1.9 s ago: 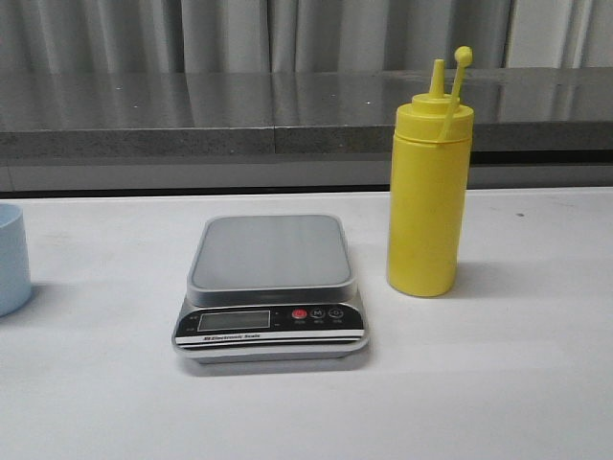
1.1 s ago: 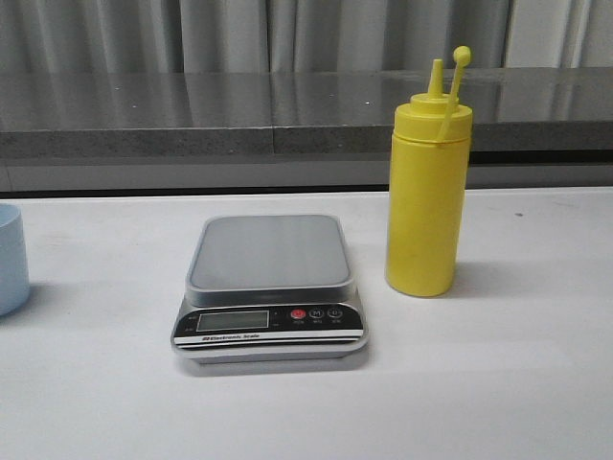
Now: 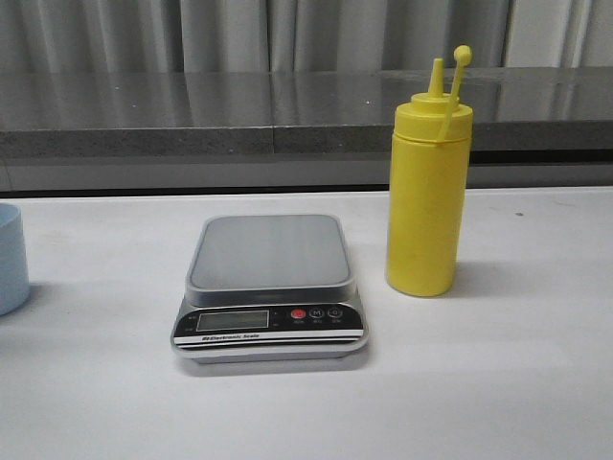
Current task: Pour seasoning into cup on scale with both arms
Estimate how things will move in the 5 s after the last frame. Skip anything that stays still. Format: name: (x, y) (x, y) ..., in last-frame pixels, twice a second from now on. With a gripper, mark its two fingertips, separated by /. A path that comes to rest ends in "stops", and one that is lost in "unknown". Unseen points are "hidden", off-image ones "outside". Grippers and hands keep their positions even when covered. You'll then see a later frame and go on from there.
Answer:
light blue cup: (2, 259) (2, 259) (2, 259) (2, 256) (3, 243) (24, 186) (117, 117) (224, 144) (250, 184) (252, 198) (255, 198)
robot's left gripper: outside outside outside outside outside outside (67, 71)/(71, 71) (207, 120)/(210, 120) (221, 163)/(224, 163) (223, 177)/(226, 177) (209, 184)/(250, 184)

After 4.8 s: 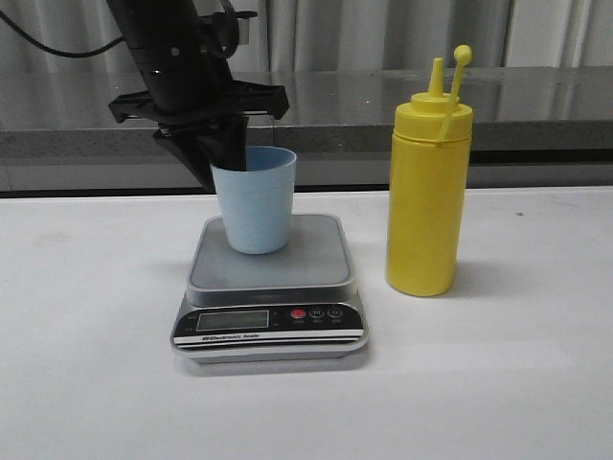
robot's left gripper: (217, 179)/(240, 179) (205, 159)/(250, 158) outside outside outside stops
robot's right gripper: outside outside outside outside outside outside outside outside outside outside (554, 157)/outside

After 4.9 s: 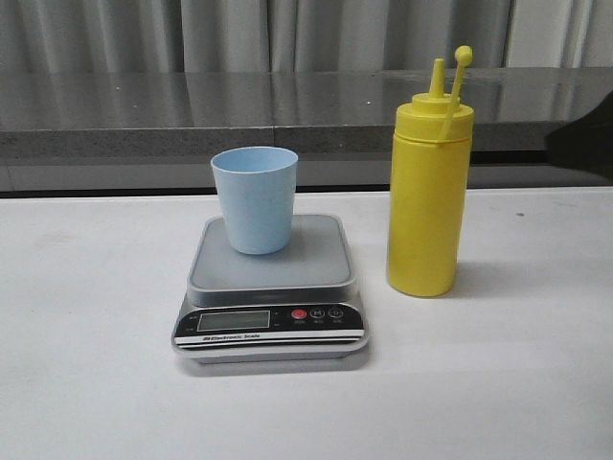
yellow squeeze bottle: (428, 192) (428, 192) (428, 192) (428, 192) (427, 192) (424, 177) (422, 138) (385, 111) (376, 131) (389, 131) (392, 116)
robot's right gripper: (578, 146)/outside (493, 180)/(556, 168) (450, 195)/(506, 183) (407, 190)/(457, 175) (393, 188)/(432, 176) (389, 173)/(428, 161) (397, 150)/(427, 115) (353, 116)/(373, 67) (346, 170)/(351, 118) (370, 159)/(367, 105) (374, 145)/(364, 90)

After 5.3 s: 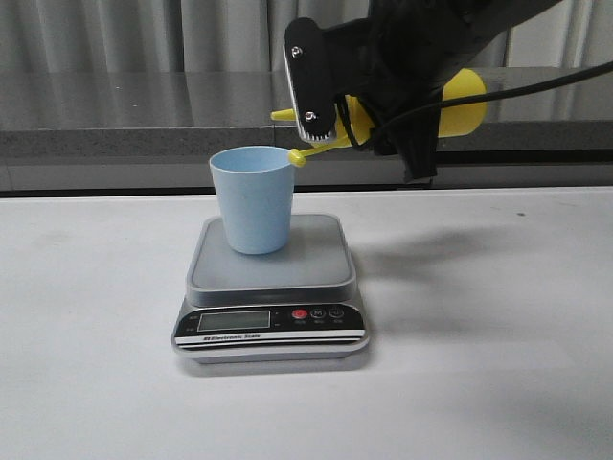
yellow squeeze bottle: (390, 109) (402, 108) (385, 98) (409, 86) (436, 85) (447, 119) (437, 164) (440, 183) (443, 192) (452, 194) (456, 195)
robot's right gripper: (373, 139)/(361, 85) (384, 137)/(377, 81) (345, 112)/(375, 66) (392, 55)/(445, 42) (390, 71)/(439, 65) (409, 118)/(459, 111) (400, 164)/(447, 156) (402, 171)/(450, 163) (408, 182)/(456, 174) (402, 183)/(463, 173) (423, 186)/(487, 175)

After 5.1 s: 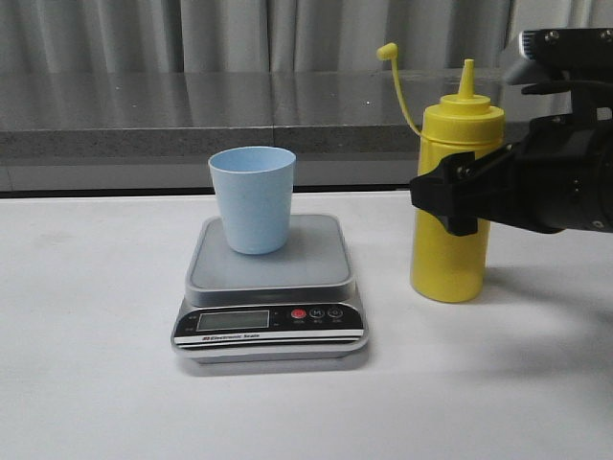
robot's right gripper: (430, 191)/(495, 180) (490, 169)/(564, 161) (604, 57)/outside outside stops

